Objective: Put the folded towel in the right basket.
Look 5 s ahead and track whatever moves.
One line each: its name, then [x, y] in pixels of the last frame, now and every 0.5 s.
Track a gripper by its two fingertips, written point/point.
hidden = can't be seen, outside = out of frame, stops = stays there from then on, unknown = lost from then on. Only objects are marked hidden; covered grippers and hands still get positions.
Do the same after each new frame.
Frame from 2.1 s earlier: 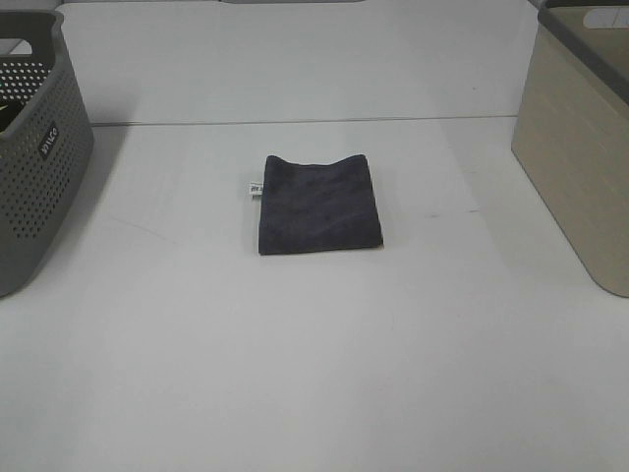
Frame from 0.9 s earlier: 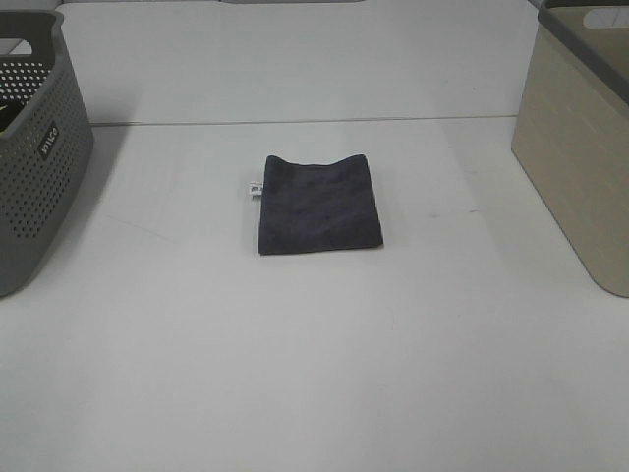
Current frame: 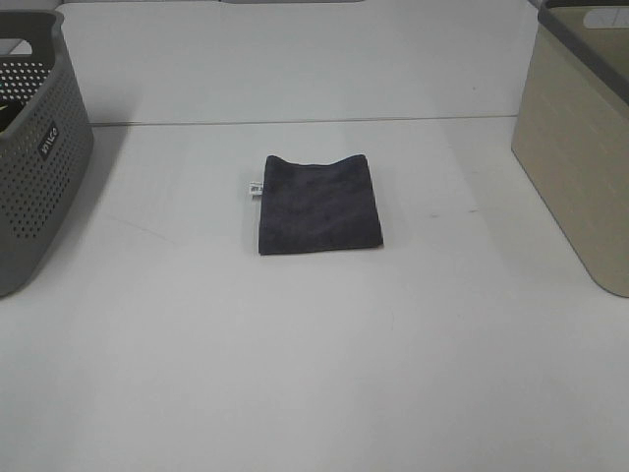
black robot gripper: outside outside outside outside outside outside outside [392, 82]/[467, 78] [365, 149]/[431, 152] [344, 185]/[403, 191] [339, 190]/[391, 196]

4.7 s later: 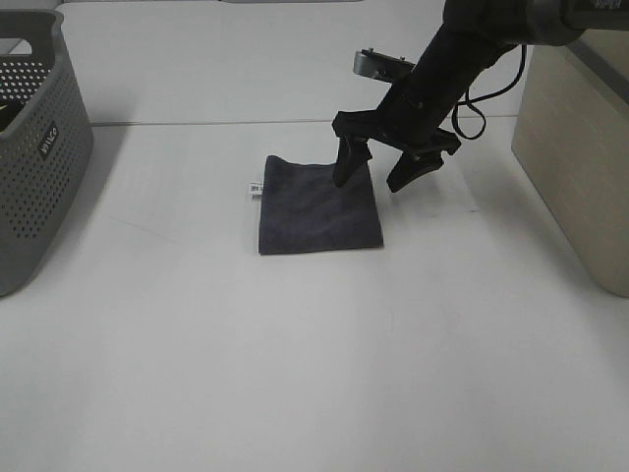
dark gray folded towel: [319, 206] [319, 206] [310, 207] [311, 207] [377, 136] [468, 55] [599, 8] hidden hidden hidden hidden
black robot gripper: [338, 186]/[393, 191] [340, 194]/[389, 201] [337, 204]/[373, 205] [342, 206]/[358, 203] [399, 115]/[408, 112] [453, 25]/[461, 23] outside outside outside outside outside

